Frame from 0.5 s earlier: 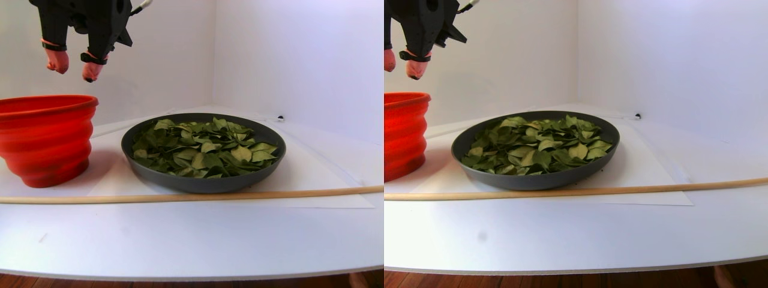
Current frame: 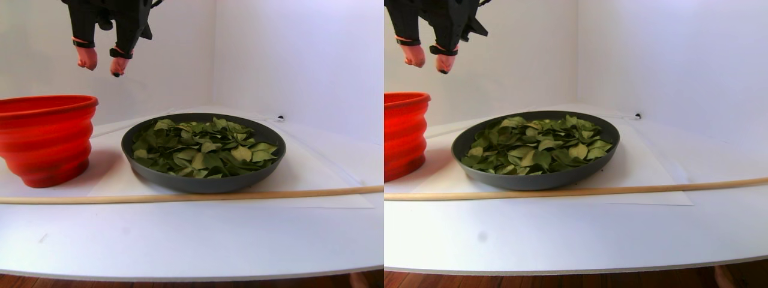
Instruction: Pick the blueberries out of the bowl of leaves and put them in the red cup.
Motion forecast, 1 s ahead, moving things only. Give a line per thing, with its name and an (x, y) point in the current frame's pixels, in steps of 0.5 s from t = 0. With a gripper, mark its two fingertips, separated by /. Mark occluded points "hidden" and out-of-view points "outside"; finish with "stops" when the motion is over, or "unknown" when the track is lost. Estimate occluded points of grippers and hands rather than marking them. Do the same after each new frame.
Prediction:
black gripper with pink fingertips: (90, 68)/(116, 74) (122, 70)/(147, 74) (144, 66)/(167, 68)

